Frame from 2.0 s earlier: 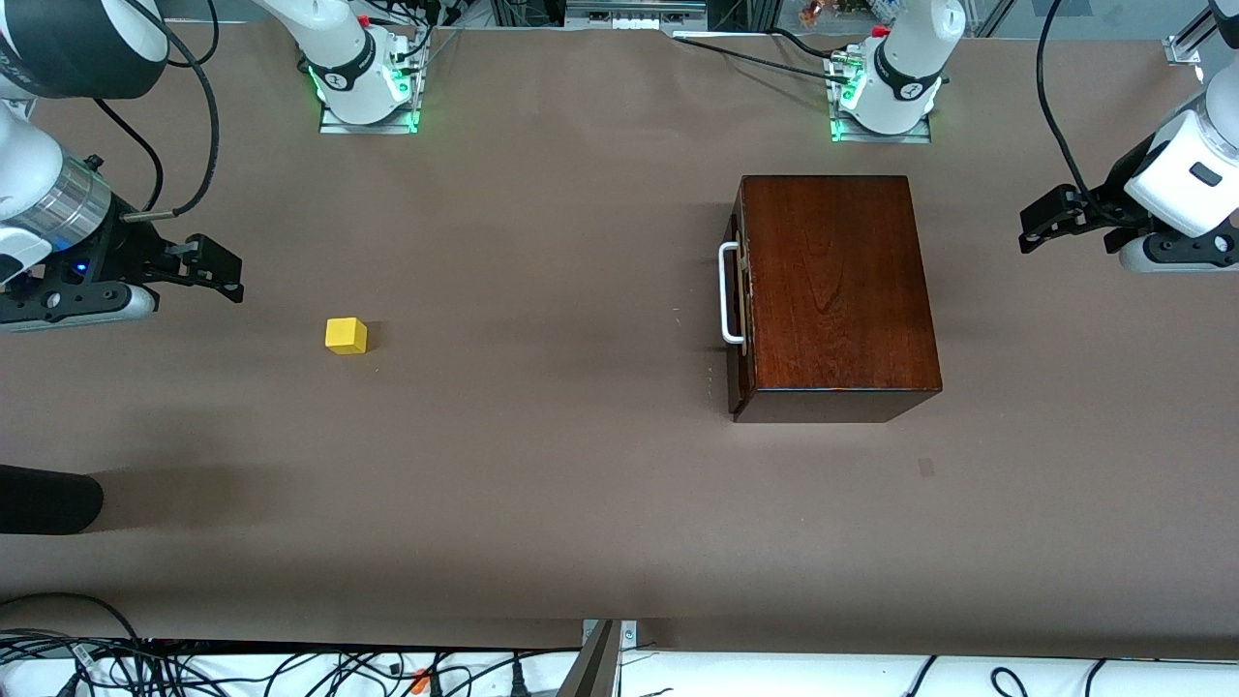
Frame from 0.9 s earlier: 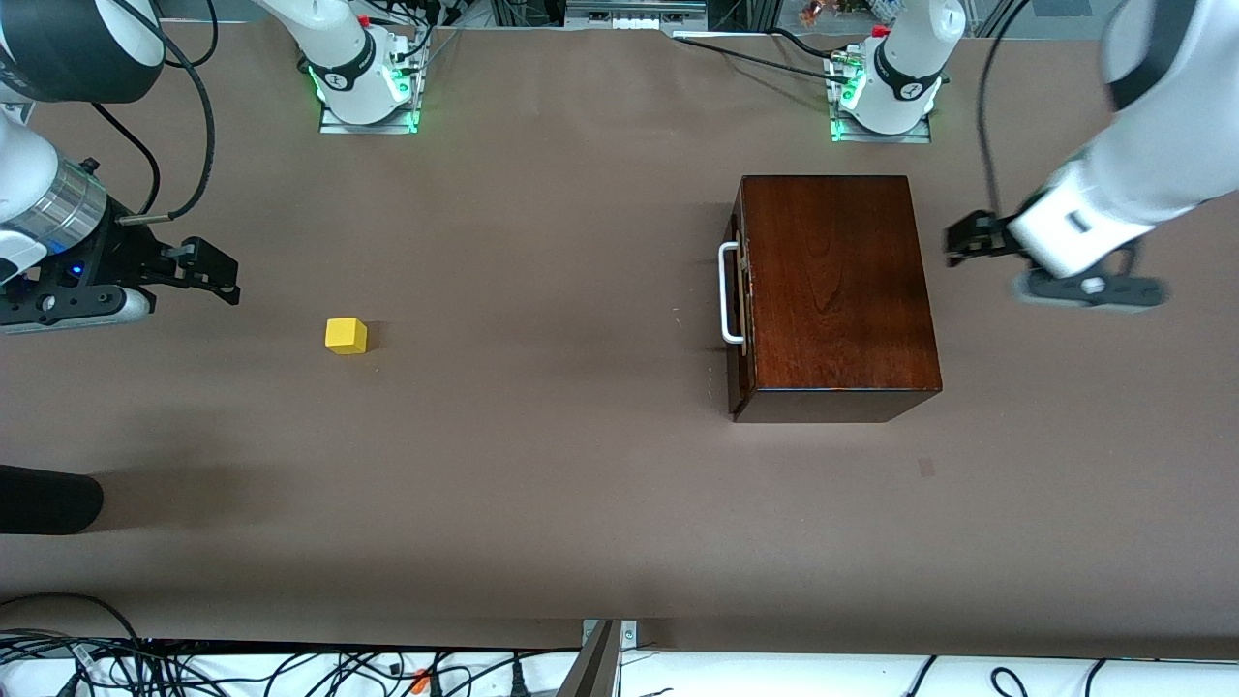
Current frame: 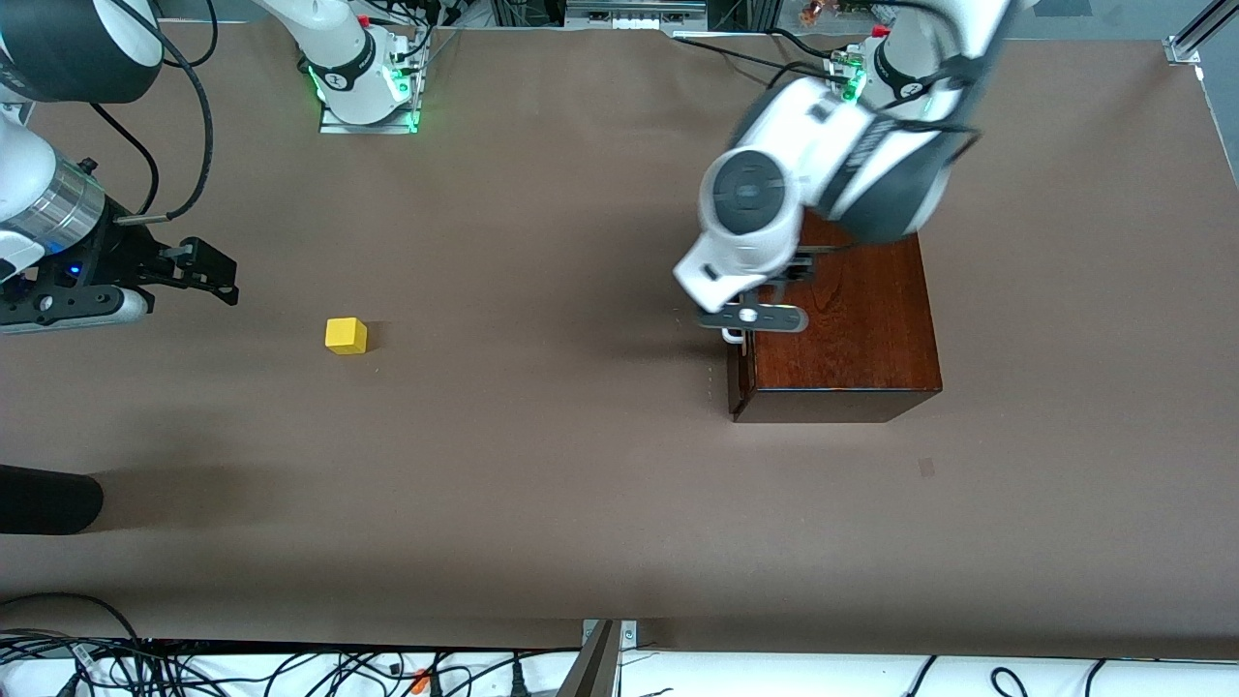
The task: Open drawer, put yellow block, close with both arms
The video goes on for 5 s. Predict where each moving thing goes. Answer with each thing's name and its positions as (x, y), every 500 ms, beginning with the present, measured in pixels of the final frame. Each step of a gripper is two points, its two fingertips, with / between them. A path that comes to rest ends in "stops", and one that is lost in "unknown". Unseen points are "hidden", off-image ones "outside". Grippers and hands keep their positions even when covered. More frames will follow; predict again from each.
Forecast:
wooden drawer with white handle: (821, 294) (821, 294) (821, 294) (821, 294) (821, 294) (803, 294) (783, 294) (769, 294) (758, 294) stops
robot's left gripper: (725, 274)/(788, 277) (680, 287)/(734, 287) (678, 300)/(732, 299) (675, 311)/(728, 307) (668, 313)/(721, 306) (649, 314)/(703, 307) (626, 315)/(679, 307) (616, 315)/(669, 307) (601, 315)/(655, 308) (601, 315)/(655, 307) (595, 302)/(650, 295)
robot's right gripper: (155, 306)/(232, 299) (155, 306)/(232, 299) (155, 306)/(232, 299) (155, 306)/(232, 299) (155, 306)/(232, 299) (155, 306)/(232, 299) (155, 306)/(232, 299) (155, 306)/(232, 299) (155, 306)/(232, 299) (161, 306)/(238, 298) (182, 305)/(258, 294)

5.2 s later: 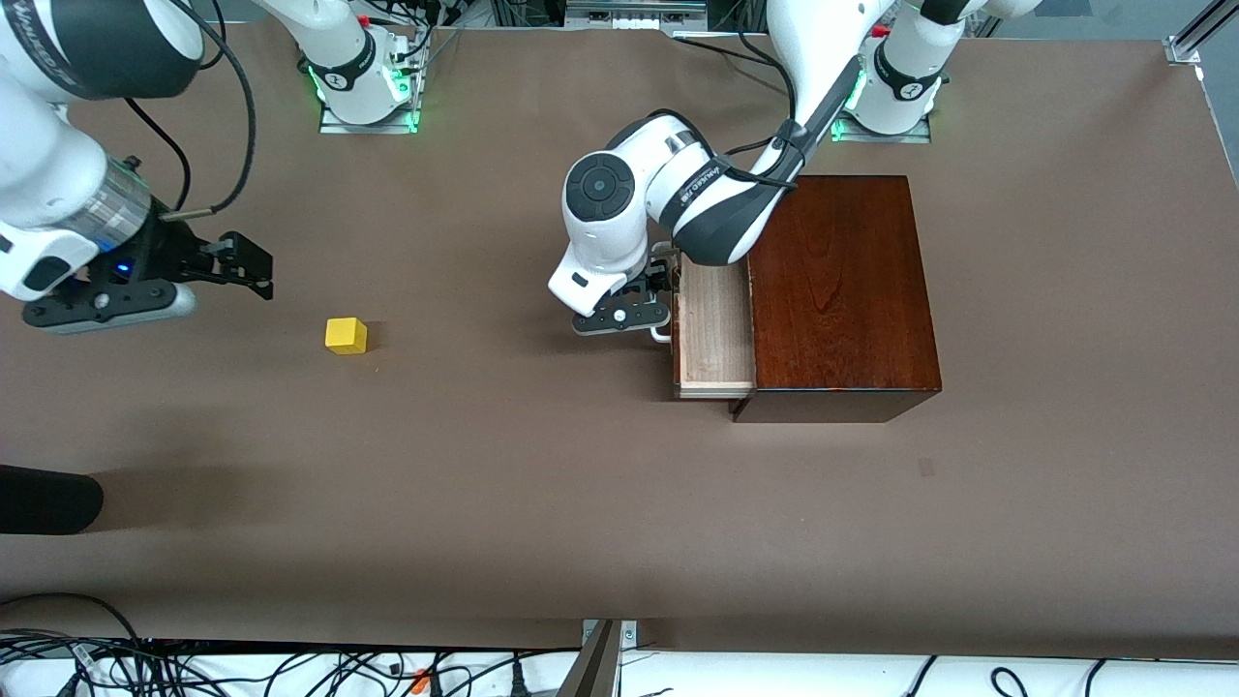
yellow block: (347, 335) (347, 335) (347, 335) (347, 335) (347, 335) (347, 335) (347, 335) (355, 338) (391, 325) (518, 273) (637, 239)
robot's left gripper: (593, 299)/(648, 292) (643, 291)/(704, 293) (818, 280)/(896, 293) (943, 269)/(1023, 281) (951, 249)/(1029, 250) (956, 240)/(1035, 247) (955, 240)/(1035, 247) (961, 241)/(1042, 248) stops
robot's right gripper: (192, 305)/(268, 294) (229, 314)/(297, 302) (283, 353)/(342, 342) (293, 352)/(345, 346) (301, 345)/(351, 342) (309, 338)/(358, 335) (319, 335)/(362, 331) (330, 337)/(359, 335) (367, 336)/(398, 326) (501, 285)/(529, 262) (652, 236)/(669, 209)

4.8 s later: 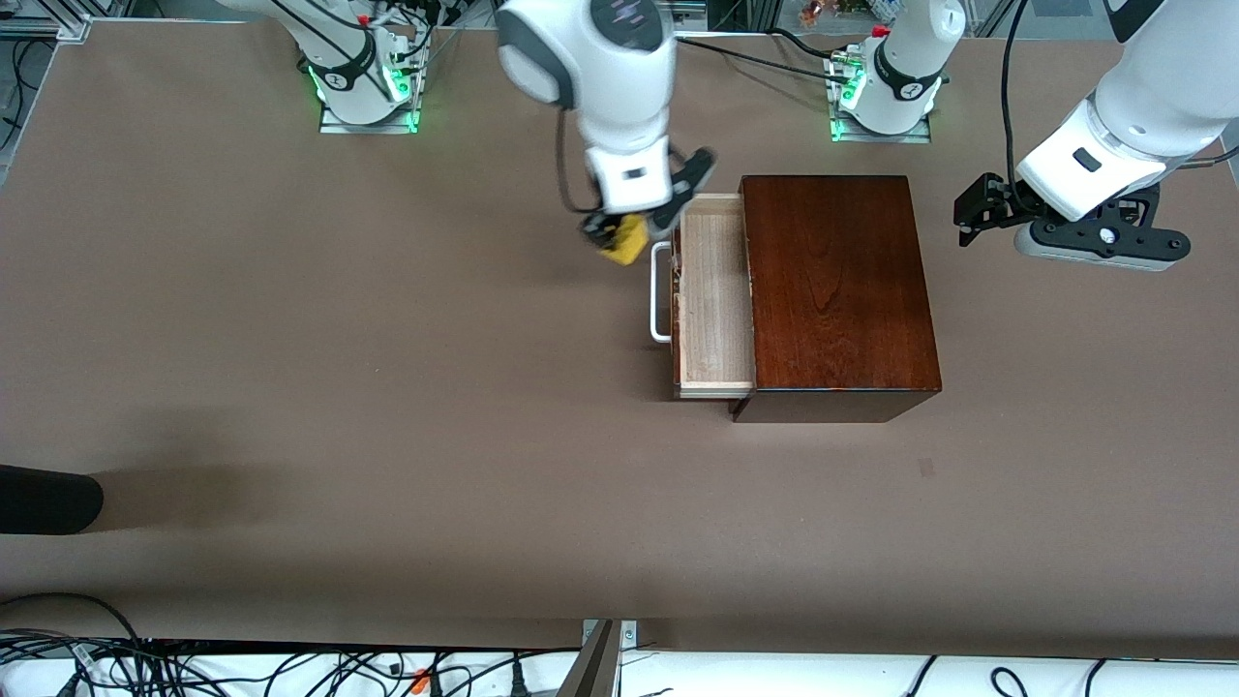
yellow block: (623, 238) (656, 241) (690, 245) (703, 255) (702, 264) stops
robot's left gripper: (965, 239)/(1046, 250) (965, 239)/(1046, 250) (965, 239)/(1046, 250) (965, 239)/(1046, 250) (965, 239)/(1046, 250) (965, 239)/(1046, 250) (964, 239)/(1045, 249) (934, 241)/(1010, 254) (761, 250)/(821, 281) (626, 273)/(661, 321) (628, 300)/(633, 321)
robot's right gripper: (608, 246)/(628, 220) (685, 241)/(696, 213) (697, 254)/(701, 226) (704, 262)/(706, 236) (701, 271)/(701, 245) (699, 277)/(700, 245) (689, 282)/(694, 235) (510, 288)/(551, 232) (289, 289)/(359, 244) (196, 236)/(275, 216) (170, 249)/(248, 236)

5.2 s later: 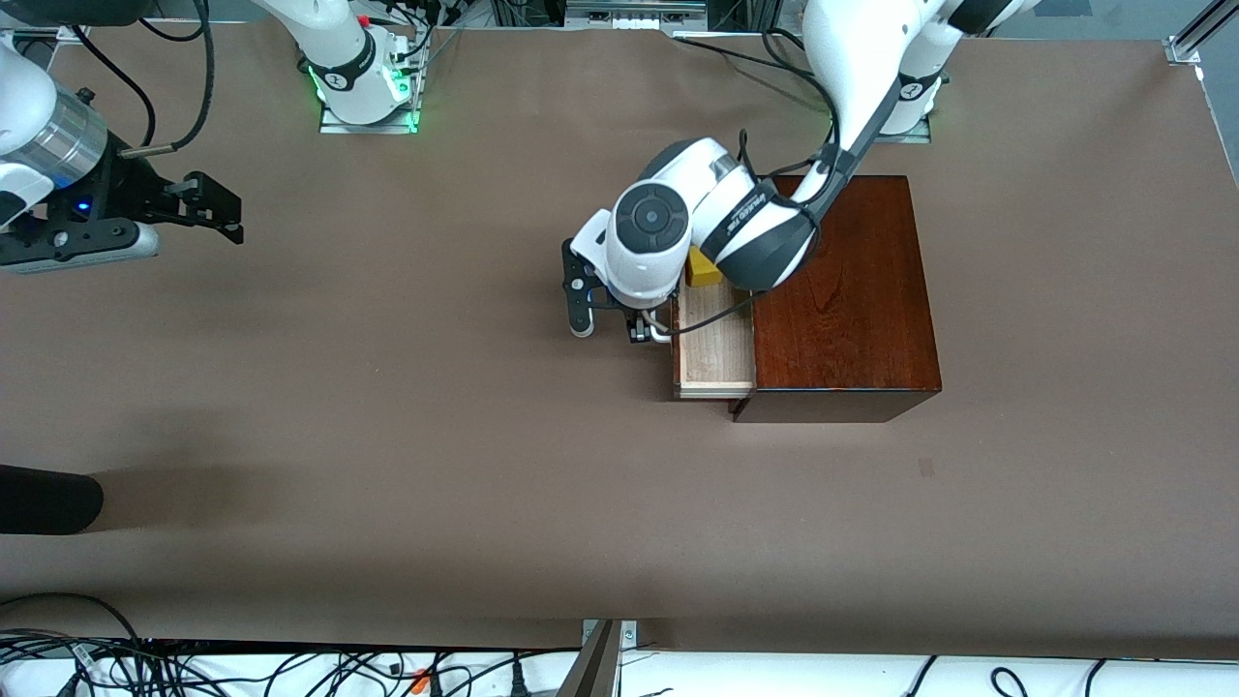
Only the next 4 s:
wooden drawer with white handle: (753, 294) (753, 294) (780, 294) (808, 294) (821, 294) stops
robot's left gripper: (633, 310)/(634, 317) (646, 317)/(646, 318) (662, 318)/(662, 318) (703, 319)/(703, 319) (716, 318)/(717, 328) (748, 287)/(769, 339) (877, 298)/(943, 341) (1020, 305)/(1102, 320) (1043, 269)/(1122, 277)

